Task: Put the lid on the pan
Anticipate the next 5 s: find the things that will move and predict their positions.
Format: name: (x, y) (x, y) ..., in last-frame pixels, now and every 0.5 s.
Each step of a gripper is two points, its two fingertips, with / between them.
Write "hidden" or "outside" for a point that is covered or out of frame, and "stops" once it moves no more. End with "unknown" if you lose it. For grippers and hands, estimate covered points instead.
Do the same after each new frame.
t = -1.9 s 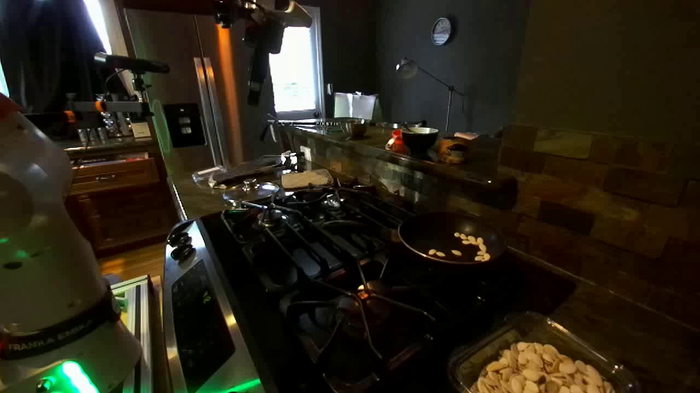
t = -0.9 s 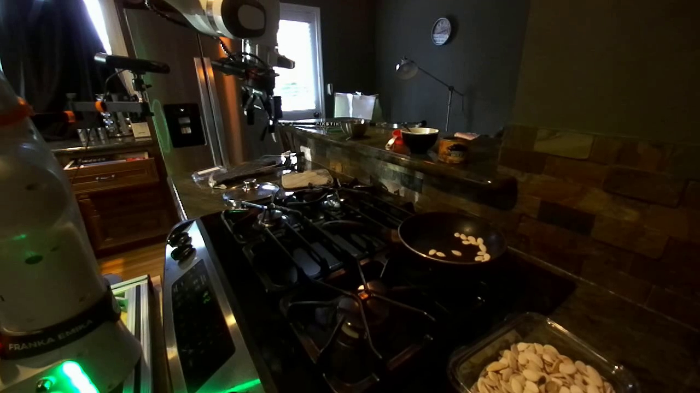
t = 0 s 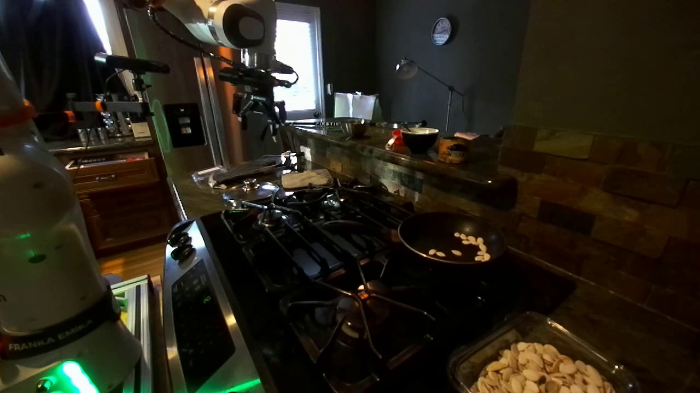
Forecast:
gripper: (275, 135)/(247, 130) (283, 150)/(256, 149) (284, 151)/(258, 152) (283, 154)/(261, 159) (285, 158)/(270, 169) (265, 154)/(252, 165) (259, 164)/(244, 169) (252, 173)/(234, 174) (249, 172)/(232, 173) (253, 167)/(237, 170) (254, 172)/(238, 177)

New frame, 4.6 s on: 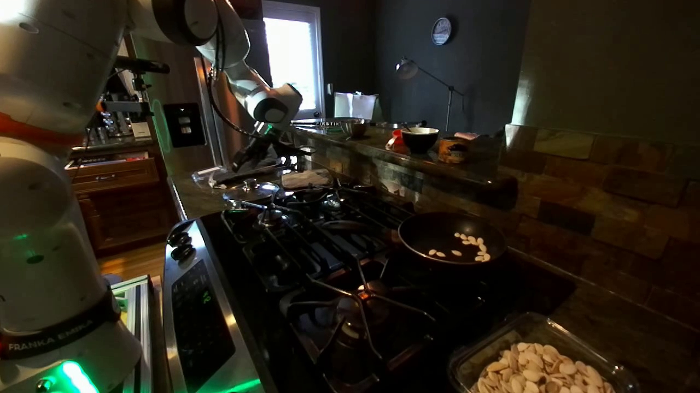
glass lid with metal knob: (250, 193) (250, 193) (250, 193) (250, 193) (250, 193) (254, 187) (259, 165) (262, 149) (262, 150) (282, 148) (303, 146)
gripper: (251, 167)/(235, 171) (257, 173)/(241, 178) (259, 176)/(244, 181) (256, 179)/(243, 184) (253, 182)/(246, 185) (257, 176)/(248, 179) (264, 155)/(253, 157) (270, 138)/(256, 137) (266, 141)/(252, 140) (290, 140)/(276, 140) (313, 131)/(298, 129)

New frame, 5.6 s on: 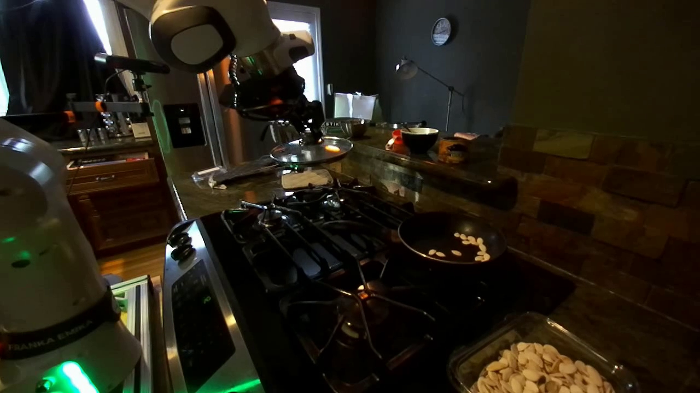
glass lid with metal knob: (312, 151) (331, 158) (369, 164) (409, 170) (444, 181) (450, 217) (440, 208) (440, 210) (445, 218) (452, 227) (454, 232)
gripper: (319, 137)/(305, 134) (338, 145)/(324, 141) (404, 127)/(392, 121) (445, 144)/(434, 135) (454, 168)/(442, 159) (456, 201)/(445, 193) (442, 192)/(433, 182) (446, 199)/(438, 188) (458, 208)/(450, 197) (462, 218)/(453, 206) (463, 216)/(454, 205)

